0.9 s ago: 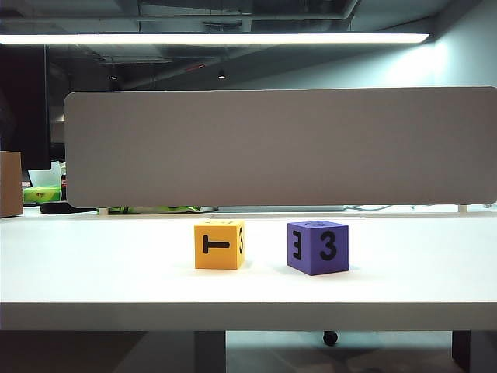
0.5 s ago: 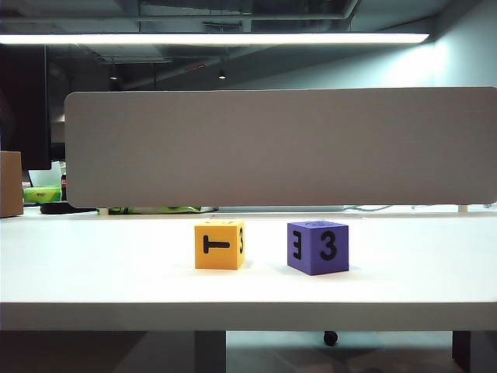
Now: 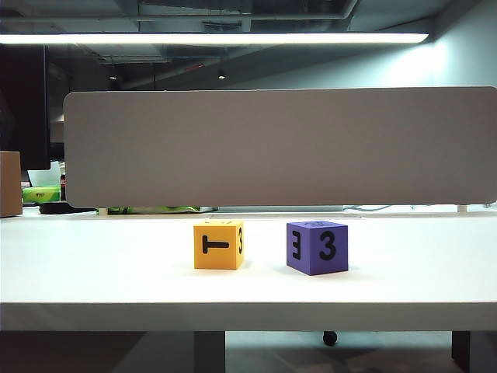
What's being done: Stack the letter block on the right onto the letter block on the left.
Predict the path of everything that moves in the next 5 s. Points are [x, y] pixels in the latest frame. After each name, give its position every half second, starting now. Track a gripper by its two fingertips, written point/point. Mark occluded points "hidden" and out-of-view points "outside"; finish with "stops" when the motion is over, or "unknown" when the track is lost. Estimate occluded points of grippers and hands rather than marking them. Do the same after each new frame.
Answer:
purple letter block: [318, 247] [318, 247] [318, 247] [318, 247] [318, 247] [318, 247] [276, 172] [221, 189] [225, 199] [222, 201] [221, 202]
black robot gripper: outside [417, 83]/[423, 89] [321, 140]/[354, 150] [292, 210]/[340, 217] [286, 226]/[333, 233] [297, 250]/[334, 245] [257, 170]/[294, 166] [198, 188]/[240, 190] [201, 197]/[245, 199] [187, 165]/[241, 174] [210, 120]/[243, 126]

